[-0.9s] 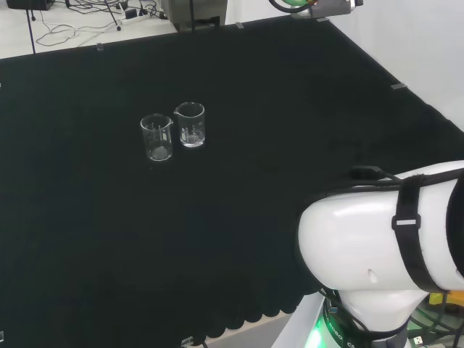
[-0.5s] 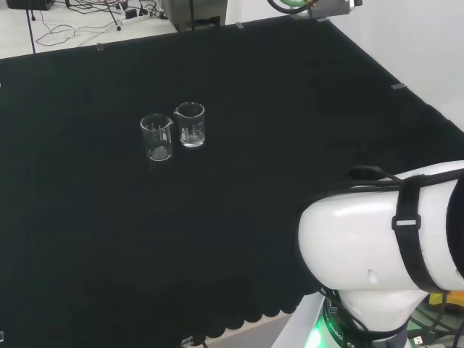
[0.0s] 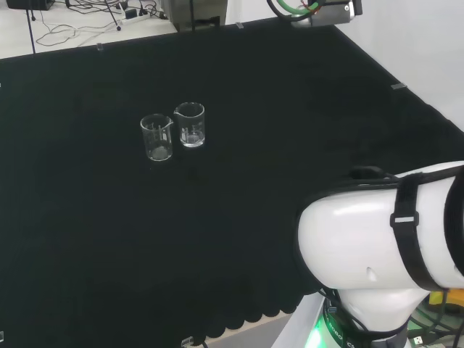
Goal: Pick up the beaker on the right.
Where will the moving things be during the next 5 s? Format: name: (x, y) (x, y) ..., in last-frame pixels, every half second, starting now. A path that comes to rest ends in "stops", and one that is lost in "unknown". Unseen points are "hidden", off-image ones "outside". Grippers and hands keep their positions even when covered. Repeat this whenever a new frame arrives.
robot's hand: outside outside (254, 7) (249, 29) (243, 53) (230, 66) (213, 80) (205, 94) (199, 103) (195, 109) (192, 109)

